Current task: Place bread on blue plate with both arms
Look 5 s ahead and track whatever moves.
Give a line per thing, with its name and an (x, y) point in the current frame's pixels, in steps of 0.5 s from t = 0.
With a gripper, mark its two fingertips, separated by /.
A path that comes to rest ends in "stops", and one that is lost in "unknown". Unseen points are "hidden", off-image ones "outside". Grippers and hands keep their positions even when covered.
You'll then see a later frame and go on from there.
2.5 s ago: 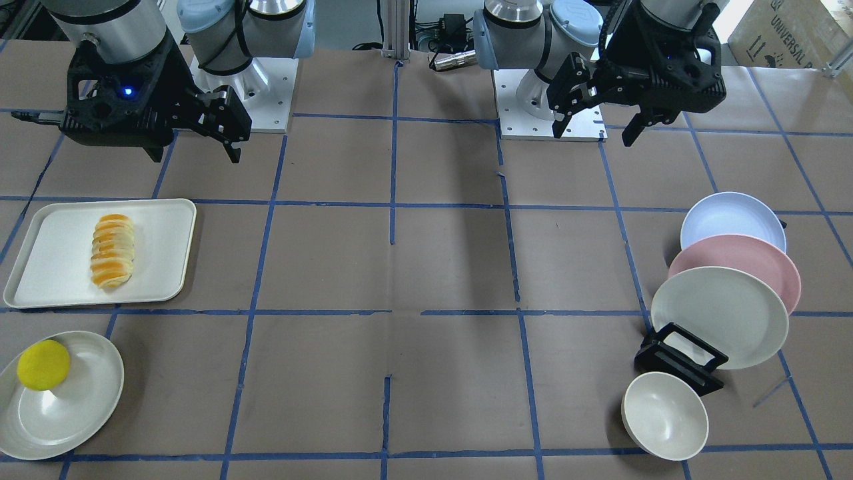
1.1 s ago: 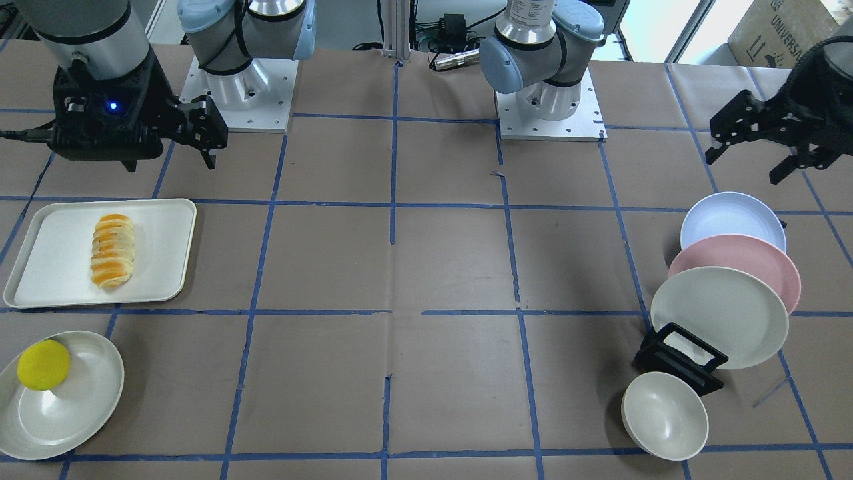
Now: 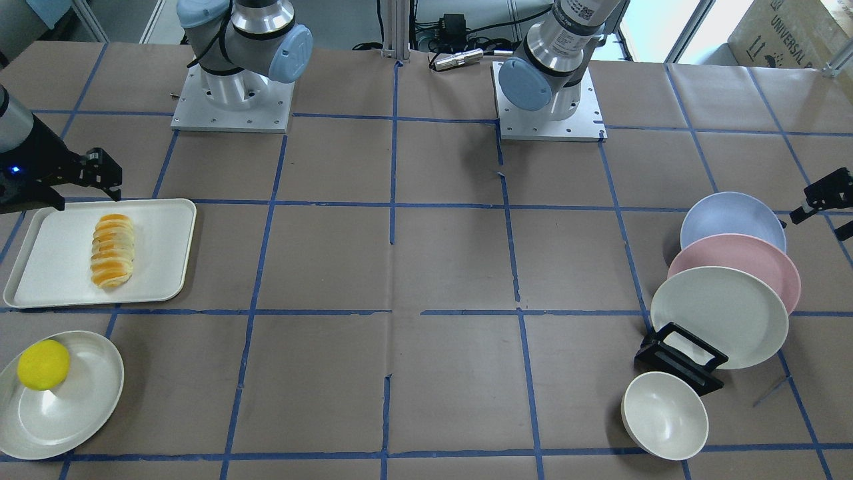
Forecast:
striped bread loaf: (113, 251) (113, 251) (113, 251) (113, 251) (113, 251) (113, 251) (113, 251) (112, 251) (111, 251) (94, 249) (76, 237)
blue plate: (733, 236) (733, 236) (733, 236) (733, 236) (733, 236) (732, 235) (740, 209) (751, 174) (762, 139) (698, 135) (583, 187)
robot's left gripper: (836, 236)/(794, 221) (830, 269)/(792, 254) (796, 292)/(765, 277) (788, 285)/(759, 272) (792, 280)/(763, 267) (776, 277)/(758, 269) (770, 271)/(767, 270) (796, 231)/(794, 230) (809, 167)/(806, 166) (753, 156)/(750, 155) (636, 209)/(633, 208)
robot's right gripper: (117, 198)/(65, 206) (110, 212)/(61, 218) (118, 225)/(72, 233) (122, 238)/(76, 248) (129, 246)/(85, 257) (134, 254)/(91, 264) (135, 255)/(93, 266) (131, 259)/(101, 267) (118, 263)/(108, 265) (92, 269)/(85, 271) (62, 260)/(54, 261)

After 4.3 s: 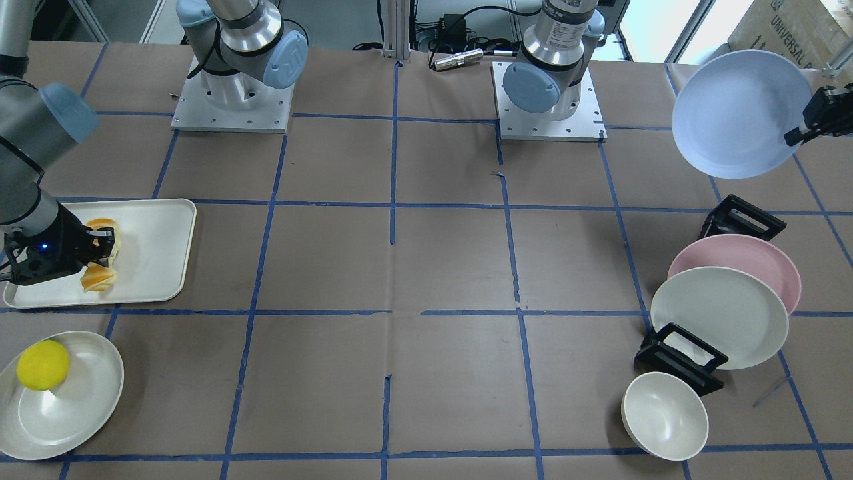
striped bread loaf: (101, 253) (83, 242) (67, 229) (101, 201) (135, 173) (181, 176) (237, 206) (291, 235) (319, 263) (347, 291) (362, 305)
blue plate: (742, 115) (628, 167) (516, 218) (452, 251) (388, 284) (360, 299) stops
robot's left gripper: (788, 145)/(785, 144) (681, 186)/(679, 186) (565, 246)/(562, 245) (457, 279)/(454, 278) (418, 300)/(413, 300) (443, 292)/(409, 296) (497, 282)/(452, 285) (561, 249)/(507, 251) (589, 219)/(530, 223) (607, 214)/(545, 219) (628, 205)/(562, 209)
robot's right gripper: (105, 266)/(99, 267) (69, 266)/(62, 267) (72, 241)/(64, 242) (114, 204)/(105, 204) (147, 180)/(139, 180) (161, 170)/(153, 170) (227, 193)/(219, 193) (295, 251)/(288, 251) (329, 305)/(322, 305) (349, 319)/(342, 319) (363, 308)/(357, 309)

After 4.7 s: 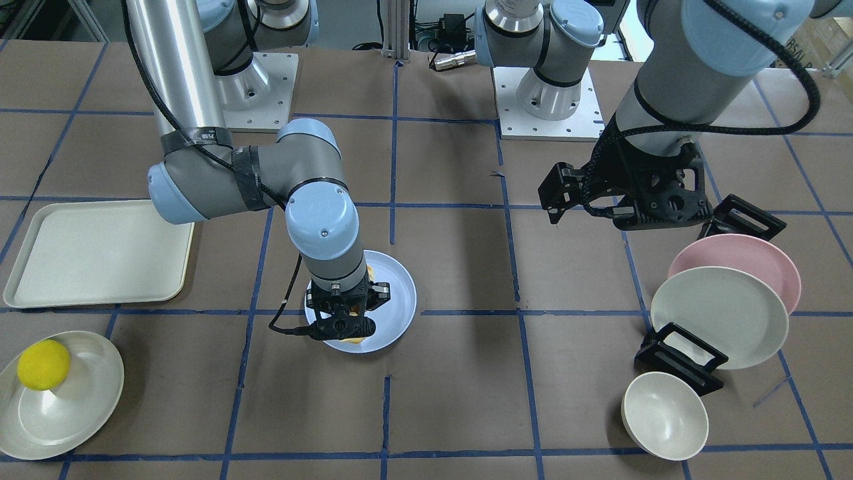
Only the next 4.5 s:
robot's left gripper: (617, 213)/(553, 218) (632, 198)/(566, 202) (627, 197)/(560, 200) (627, 189)/(560, 190) (630, 176)/(562, 175) stops
robot's right gripper: (358, 314)/(352, 314) (364, 306)/(358, 307) (376, 308)/(345, 311) (379, 306)/(329, 311) (327, 292)/(268, 295) (273, 232)/(208, 230) (186, 203)/(118, 192) (200, 182)/(127, 176) (227, 187)/(153, 185) (227, 185)/(153, 182)

